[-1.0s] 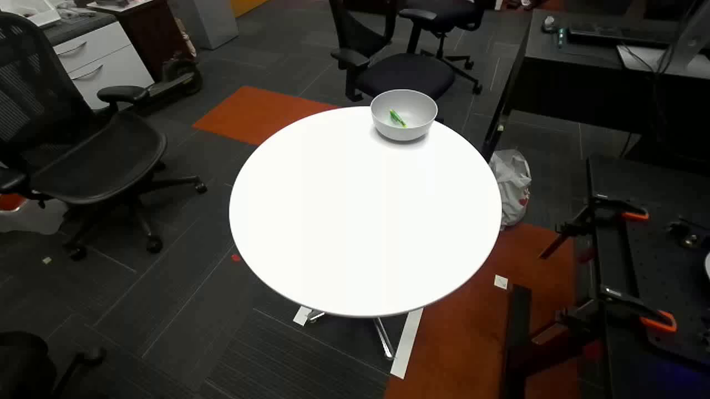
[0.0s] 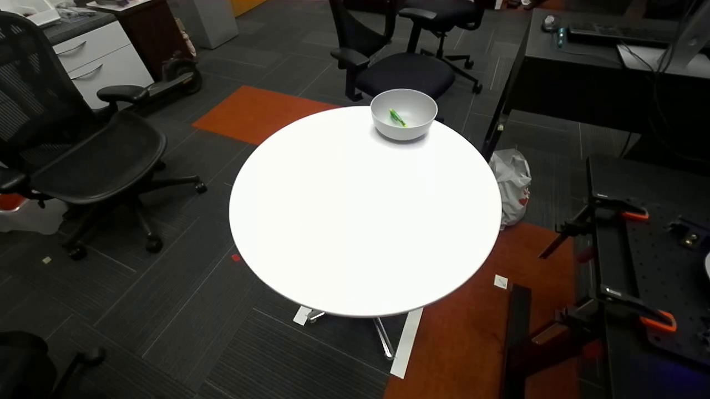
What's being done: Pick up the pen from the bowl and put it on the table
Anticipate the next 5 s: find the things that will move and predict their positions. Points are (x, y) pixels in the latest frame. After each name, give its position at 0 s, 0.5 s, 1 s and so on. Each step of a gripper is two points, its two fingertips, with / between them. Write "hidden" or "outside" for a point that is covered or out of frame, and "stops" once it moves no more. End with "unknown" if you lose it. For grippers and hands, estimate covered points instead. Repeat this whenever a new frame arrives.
green pen: (401, 121) (401, 121) (401, 121) (401, 121) (401, 121) (401, 121) (401, 121) (401, 121) (401, 122) (402, 117) (403, 102)
gripper: outside outside/(481, 18) (467, 49)/(431, 67) (449, 81)/(415, 95) (435, 102)/(401, 113) (428, 104)/(396, 113) (423, 106)/(391, 114) (420, 111)/(389, 118) (411, 117)/(395, 120) (405, 118)/(400, 119) (398, 82)/(393, 83)

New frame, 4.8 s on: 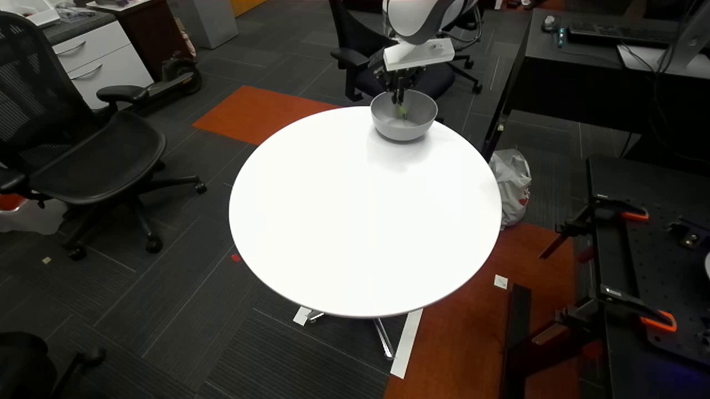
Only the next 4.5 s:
green pen: (402, 110) (405, 90) (412, 106) (419, 169) (412, 213) (394, 234) (375, 256) (369, 264) (367, 268) (365, 270)
gripper: (400, 101)/(396, 102) (398, 62)/(392, 63) (405, 90)/(399, 92) (414, 158)/(407, 161) (402, 211)/(396, 215) (385, 241)/(379, 246) (368, 249)/(363, 254) (360, 236)/(343, 251) (355, 183)/(316, 208) (353, 169)/(311, 193)

